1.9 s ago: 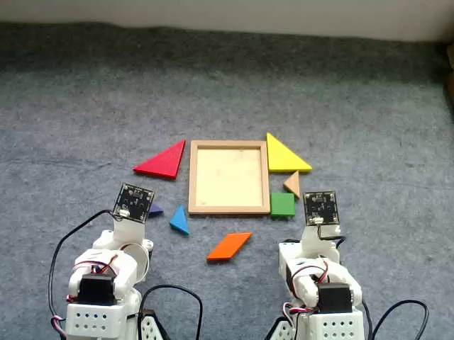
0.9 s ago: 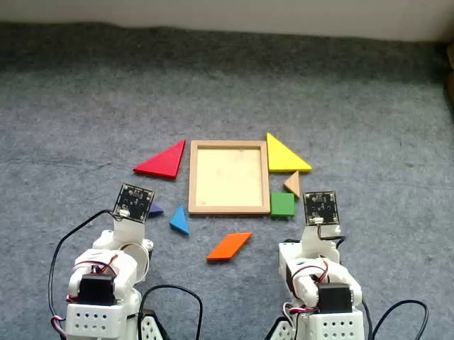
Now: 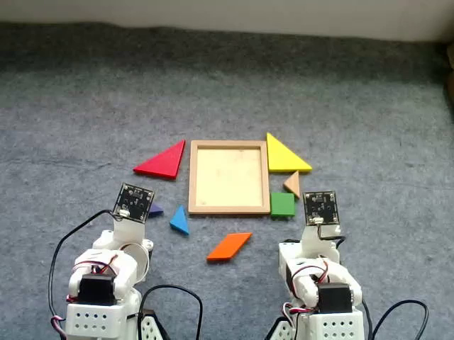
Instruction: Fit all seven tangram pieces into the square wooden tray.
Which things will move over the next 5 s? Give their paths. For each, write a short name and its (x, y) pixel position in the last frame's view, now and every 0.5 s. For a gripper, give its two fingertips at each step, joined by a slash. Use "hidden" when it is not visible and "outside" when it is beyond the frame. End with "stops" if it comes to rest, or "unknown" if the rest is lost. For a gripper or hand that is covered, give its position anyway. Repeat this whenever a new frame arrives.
small tan triangle: (293, 184) (293, 184) (293, 184) (293, 184) hidden hidden hidden hidden hidden hidden (284, 171)
left gripper: (128, 241)/(135, 242) (123, 234)/(131, 235) (108, 229)/(115, 230) stops
right gripper: (306, 245)/(314, 245) (306, 245)/(314, 245) (309, 208)/(315, 207) (302, 188)/(314, 188) (295, 180)/(313, 179) (288, 184)/(308, 182) (285, 186)/(305, 184) (285, 183)/(305, 179) (286, 182)/(303, 179) (288, 183)/(299, 181) (284, 173)/(294, 171)

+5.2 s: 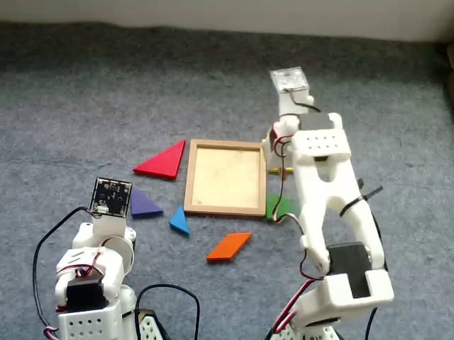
small tan triangle: (284, 171) hidden hidden hidden (234, 174) (234, 174) hidden hidden (234, 174) hidden hidden
right gripper: (282, 169)/(292, 166) (257, 172)/(267, 168) (237, 175)/(247, 170) (237, 180)/(258, 166) (267, 212)/(287, 193) (270, 218)/(291, 199) (272, 219)/(292, 200) (272, 214)/(290, 196) (257, 199)/(276, 181) (227, 193)/(246, 176) (226, 185)/(245, 168)

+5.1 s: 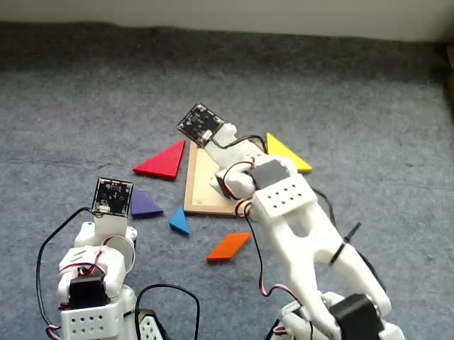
green square: hidden (226, 191) (215, 197) hidden hidden (223, 181) stops
right gripper: (226, 183)/(245, 166) (226, 186)/(245, 170) (218, 196)/(237, 180) (215, 193)/(236, 175) (233, 175)/(256, 160) (257, 158)/(281, 148) (269, 159)/(295, 149) (271, 156)/(296, 143) (277, 157)/(302, 142) (274, 158)/(299, 143) (271, 162)/(295, 147)

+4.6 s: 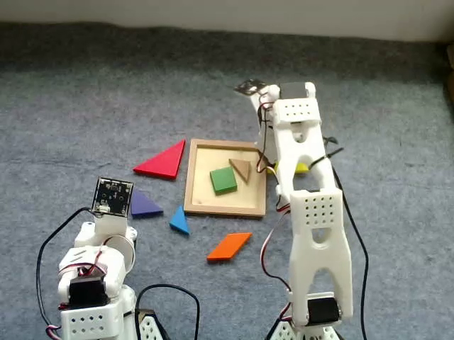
right gripper: (274, 159)/(298, 144) (270, 163)/(294, 147) (266, 166)/(290, 151) (264, 167)/(288, 151) (269, 162)/(292, 148) (280, 159)/(304, 145) (300, 161)/(325, 148) (294, 143)/(321, 133) (283, 149)/(311, 139) (272, 161)/(301, 152) (266, 159)/(294, 149)

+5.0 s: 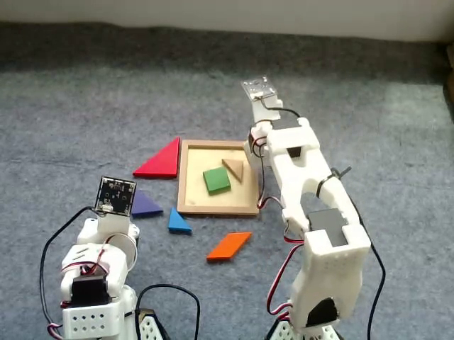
large yellow triangle: hidden (279, 154) (285, 155) (289, 157) (291, 158) (293, 159) (294, 160) stops
right gripper: (266, 159)/(294, 149) (261, 153)/(290, 143) (269, 153)/(296, 145) (276, 156)/(301, 147) (278, 159)/(301, 148) (280, 161)/(301, 150) (282, 163)/(301, 152) stops

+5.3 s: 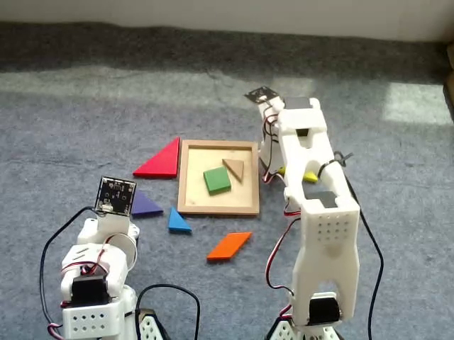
large yellow triangle: (296, 163) (293, 164) (263, 156) (214, 167) (205, 179) (219, 176) (231, 173) (243, 170) (254, 165) (266, 160) (248, 162)
right gripper: (283, 164)/(302, 152) (280, 162)/(297, 151) (250, 156)/(265, 145) (199, 172)/(213, 158) (189, 185)/(203, 171) (203, 185)/(215, 169) (217, 176)/(232, 165) (231, 167)/(249, 162) (244, 159)/(264, 157) (255, 154)/(275, 152) (237, 157)/(256, 154)

